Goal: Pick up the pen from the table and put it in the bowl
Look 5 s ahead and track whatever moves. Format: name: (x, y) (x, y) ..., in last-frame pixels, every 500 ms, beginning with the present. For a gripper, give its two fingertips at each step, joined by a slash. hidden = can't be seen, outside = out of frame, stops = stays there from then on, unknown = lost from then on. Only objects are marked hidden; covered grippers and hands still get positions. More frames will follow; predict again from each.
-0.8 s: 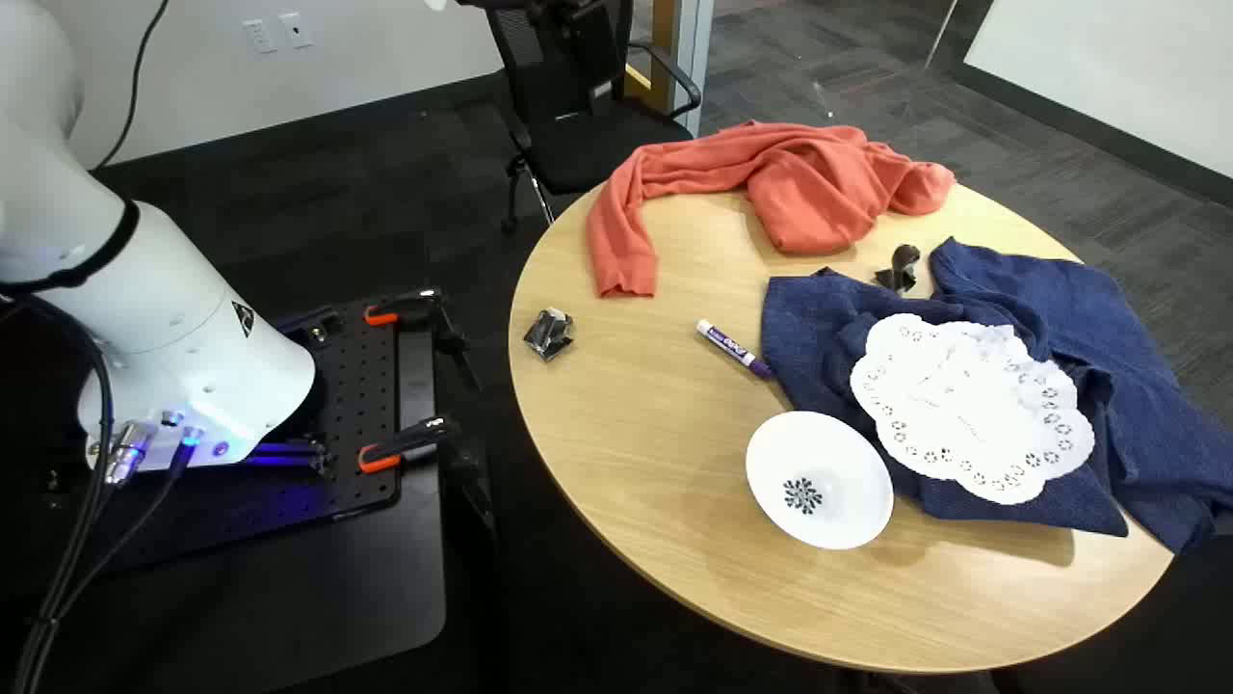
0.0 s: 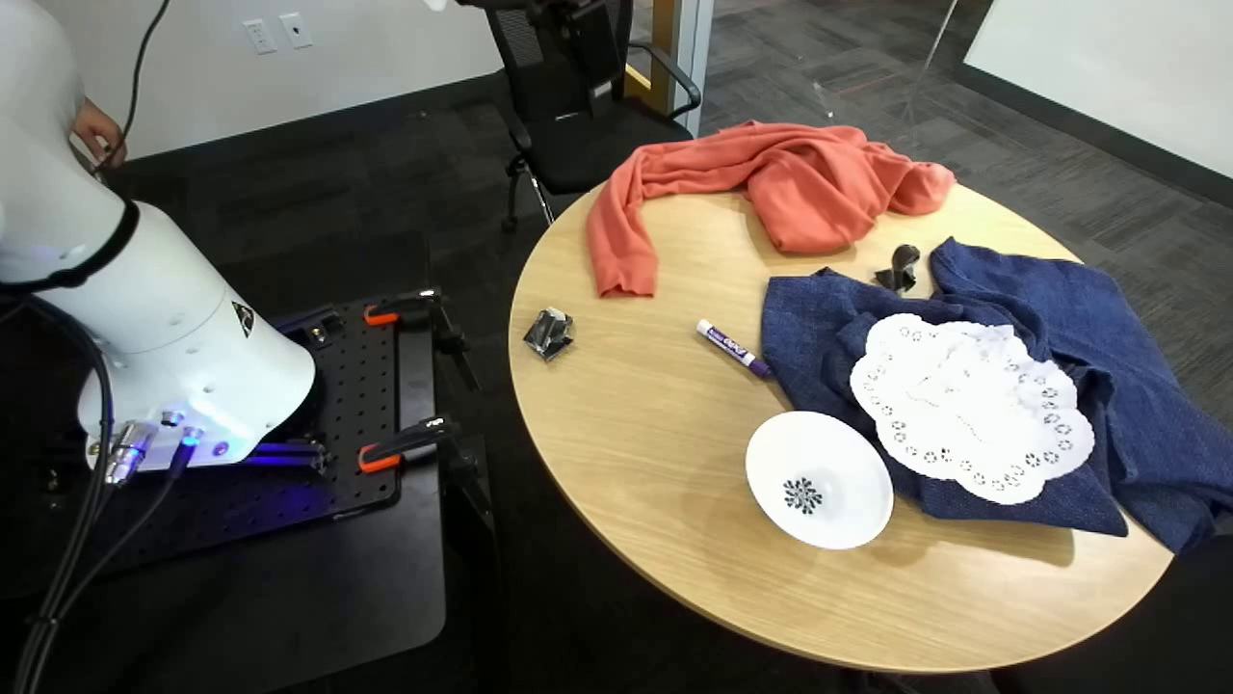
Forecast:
purple and white marker pen: (734, 349) (734, 349) (734, 349) (734, 349) (734, 349) (734, 349) (734, 349) (733, 350) (724, 359) (724, 348) (760, 343)
gripper: (604, 109)/(561, 62) (605, 113)/(562, 65) (638, 152)/(616, 93) (699, 206)/(702, 146) (729, 286)/(749, 230) (734, 340)/(759, 291) (727, 366)/(753, 321) (729, 376)/(746, 346) (736, 371)/(741, 362) (738, 360)/(743, 352) (762, 336)/(769, 327)

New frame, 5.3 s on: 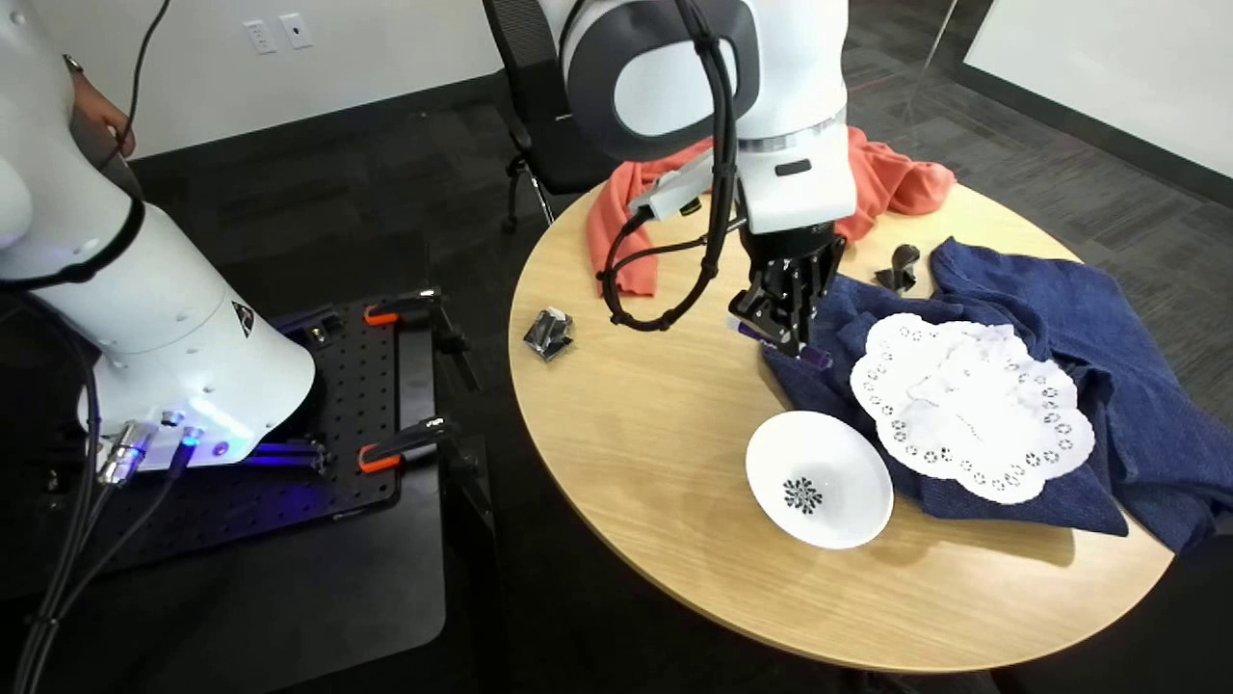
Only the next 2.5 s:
purple and white marker pen: (780, 341) (827, 381) (842, 407) (844, 454) (835, 477) (826, 497)
gripper: (792, 351)/(802, 341) (832, 388)/(846, 378) (845, 415)/(860, 406) (846, 463)/(862, 456) (840, 484)/(857, 477) (821, 477)/(883, 454)

